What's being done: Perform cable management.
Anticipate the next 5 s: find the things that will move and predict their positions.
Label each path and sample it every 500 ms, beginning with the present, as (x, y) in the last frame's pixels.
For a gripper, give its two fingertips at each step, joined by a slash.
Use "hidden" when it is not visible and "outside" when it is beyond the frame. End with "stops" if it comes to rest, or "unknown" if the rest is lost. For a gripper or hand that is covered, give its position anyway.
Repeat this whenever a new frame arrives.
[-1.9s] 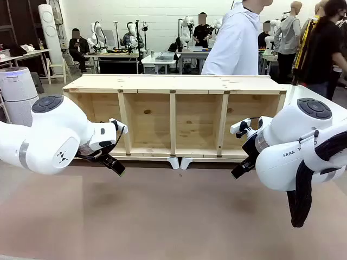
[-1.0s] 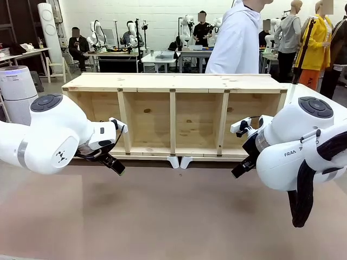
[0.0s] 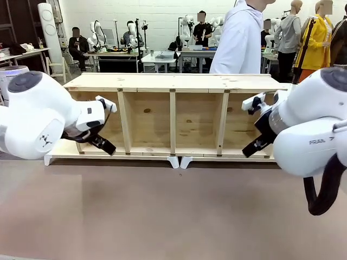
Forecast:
left gripper: (112, 155)/(115, 151) (102, 132)/(106, 127) (83, 115)/(86, 110) (77, 113)/(80, 109) (71, 112)/(74, 108) (66, 111)/(69, 107) stops
right gripper: (246, 157)/(243, 152) (262, 131)/(259, 125) (298, 112)/(294, 106) (303, 115)/(300, 109) (309, 117)/(306, 111) (313, 119)/(310, 113) stops

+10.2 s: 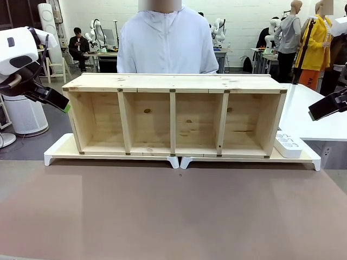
black power cord with plug: hidden (142, 162) (142, 167) (141, 174) (140, 180) (140, 184) (140, 187) (138, 187) stops
right gripper: (313, 119)/(310, 113) (313, 119)/(310, 113) (313, 119)/(310, 113) (313, 119)/(310, 113) (313, 119)/(310, 113) (313, 119)/(310, 113) (313, 119)/(310, 113) (313, 119)/(310, 113) (313, 119)/(310, 113) (287, 125)/(285, 119) (243, 135)/(244, 129)

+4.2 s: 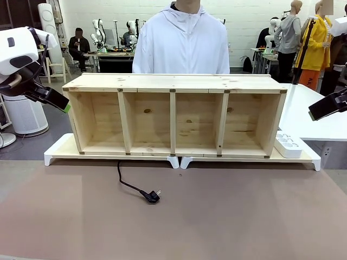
right gripper: (313, 119)/(310, 113) (269, 129)/(269, 123) (225, 139)/(227, 133) (181, 149)/(185, 144) (160, 161)/(165, 155) (148, 179)/(153, 171) (144, 189)/(149, 180) (142, 197)/(148, 187) (138, 201)/(144, 190) (139, 198)/(143, 191) (142, 198)/(145, 193)

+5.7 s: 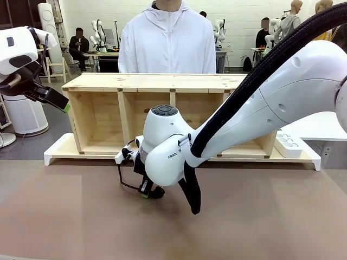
black power cord with plug: (138, 187) (138, 187) (138, 187) (138, 187) (140, 187) (148, 188) (172, 186) (192, 176) (200, 170) (200, 170) (208, 155)
right gripper: (145, 197)/(146, 193) (144, 196)/(145, 192) (144, 197)/(146, 193) (144, 197)/(146, 193) (147, 196)/(149, 193) (160, 200)/(163, 196) (187, 203)/(189, 199) (200, 191)/(203, 187) (209, 185)/(211, 181) (209, 185)/(211, 182) (224, 171)/(227, 168)

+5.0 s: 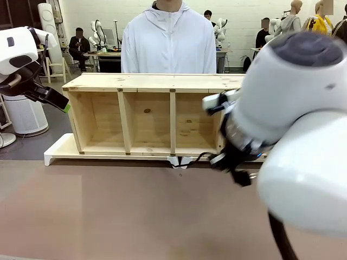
black power cord with plug: (208, 155) (233, 143) (244, 143) (255, 142) (252, 138) (251, 139) (248, 146) (249, 146) (250, 150) stops
right gripper: (224, 171)/(227, 168) (275, 146)/(277, 143) (302, 135)/(305, 132) (330, 125)/(332, 121) (321, 113)/(324, 110) (319, 111)/(322, 108) (317, 118)/(320, 114) (310, 113)/(313, 110) (307, 110)/(310, 106) (305, 107)/(308, 104) (304, 107)/(307, 104)

